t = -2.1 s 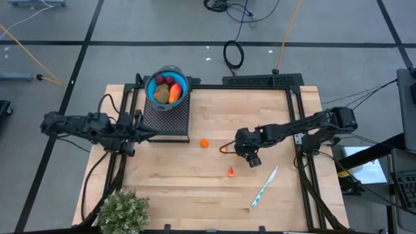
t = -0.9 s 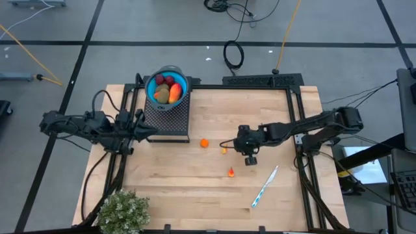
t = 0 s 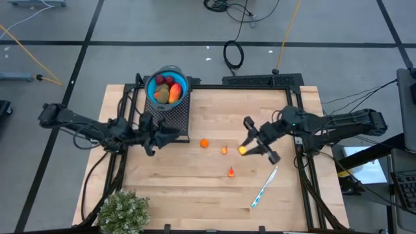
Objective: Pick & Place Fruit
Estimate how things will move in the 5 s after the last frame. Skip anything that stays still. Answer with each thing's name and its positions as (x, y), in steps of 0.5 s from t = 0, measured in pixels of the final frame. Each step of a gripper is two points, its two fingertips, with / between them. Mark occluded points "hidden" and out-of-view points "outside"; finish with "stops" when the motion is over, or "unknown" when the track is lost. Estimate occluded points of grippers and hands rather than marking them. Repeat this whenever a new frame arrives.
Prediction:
small yellow-red pear: (242, 150) (242, 150) (232, 142) (229, 141) (227, 140) (227, 144) stops
robot's left gripper: (181, 131)/(179, 136) (188, 136)/(186, 141) (209, 140)/(210, 146) (219, 139)/(221, 144) (223, 140)/(226, 143) (222, 138)/(225, 141) (222, 138)/(225, 140) (222, 137)/(225, 139) (224, 140)/(227, 142) (226, 141)/(229, 143) (227, 143)/(231, 145)
robot's right gripper: (241, 154)/(238, 149) (243, 155)/(240, 151) (229, 145)/(228, 140) (227, 138)/(228, 134) (226, 141)/(226, 137) (226, 145)/(226, 141) stops

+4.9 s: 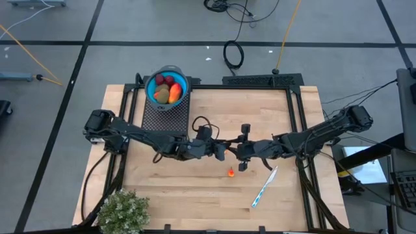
small yellow-red pear: (226, 144) (226, 144) (226, 143) (225, 144) (212, 130) (180, 102) hidden hidden hidden hidden hidden
robot's left gripper: (227, 142)/(231, 145) (226, 146)/(230, 148) (227, 144)/(231, 145) (227, 144)/(229, 145) (213, 131)/(214, 132) (181, 103)/(183, 104) (160, 94)/(163, 95) (152, 91)/(155, 92) (152, 92)/(155, 93) (154, 93)/(159, 95) (149, 94)/(156, 96)
robot's right gripper: (224, 145)/(224, 140) (224, 143)/(225, 139) (225, 143)/(225, 139) (226, 149)/(226, 142) (237, 149)/(237, 140) (238, 142)/(239, 141) (240, 142)/(240, 142) stops

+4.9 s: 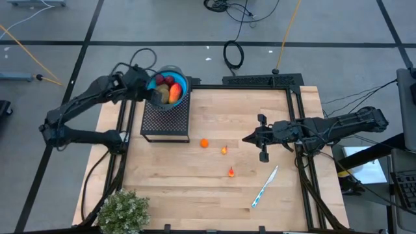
robot's left gripper: (150, 92)/(157, 94) (151, 98)/(154, 101) (156, 110)/(156, 110) (150, 115)/(150, 115) (145, 124)/(144, 124) stops
robot's right gripper: (243, 140)/(243, 140) (242, 146)/(242, 146) (232, 156)/(232, 155) (219, 145)/(219, 145) (208, 133)/(208, 133) (204, 135)/(204, 132) (203, 141)/(203, 132) (202, 148)/(203, 137) (203, 148)/(204, 139) stops

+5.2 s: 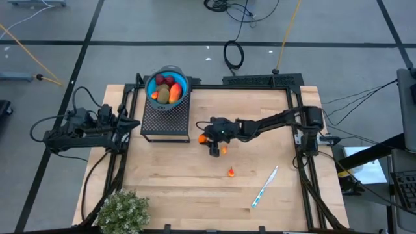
small orange: (202, 139) (204, 129) (206, 129) (207, 133) (207, 144) (208, 151) (208, 150) (207, 148) (207, 146) stops
robot's left gripper: (141, 123)/(141, 123) (152, 121)/(151, 125) (172, 127)/(170, 131) (185, 132)/(183, 137) (199, 135)/(200, 139) (204, 140)/(206, 144) (205, 141)/(206, 146) (207, 141)/(208, 149) (211, 144)/(212, 151) (212, 141)/(213, 148) (211, 143)/(212, 147)
robot's right gripper: (200, 143)/(200, 137) (200, 133)/(200, 126) (205, 128)/(205, 121) (205, 138)/(204, 130) (205, 149)/(203, 141) (206, 157)/(203, 149) (206, 157)/(203, 148) (205, 153)/(203, 145) stops

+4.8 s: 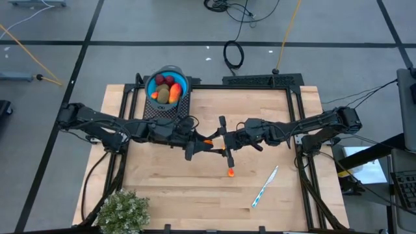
small orange: (207, 145) (202, 144) (182, 120) (174, 106) (166, 91) (160, 88) (155, 87) stops
robot's left gripper: (212, 142)/(213, 146) (206, 141)/(207, 144) (186, 118)/(189, 122) (170, 93)/(173, 97) (167, 85)/(171, 90) (157, 83)/(161, 87) (154, 85)/(159, 89) (153, 83)/(159, 89) (148, 73)/(156, 79) (140, 93)/(145, 99) (145, 102)/(148, 108)
robot's right gripper: (204, 151)/(202, 142) (208, 154)/(206, 143) (213, 151)/(212, 142) (212, 144)/(212, 143) (219, 140)/(219, 140) (227, 131)/(227, 131) (227, 131)/(227, 131) (227, 131)/(227, 131) (227, 131)/(227, 131) (230, 135)/(230, 135) (226, 152)/(226, 151)

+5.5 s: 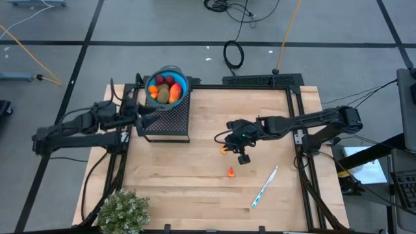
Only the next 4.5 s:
small yellow-red pear: (224, 150) (224, 150) (224, 150) (224, 150) hidden (218, 144) (218, 131) (224, 129) (224, 134) (225, 138)
robot's left gripper: (158, 109)/(161, 116) (157, 114)/(159, 122) (156, 116)/(158, 124) (156, 116)/(158, 124) (156, 116)/(158, 124) (158, 119)/(160, 125) (172, 123)/(170, 130) (192, 130)/(191, 137) (210, 129)/(212, 136) (218, 129)/(222, 135)
robot's right gripper: (224, 150)/(224, 148) (223, 151)/(220, 143) (224, 156)/(221, 147) (225, 156)/(221, 147) (224, 153)/(222, 148) (218, 147)/(217, 143) (216, 135)/(216, 130) (222, 132)/(221, 127) (224, 139)/(222, 133) (222, 142)/(221, 136)

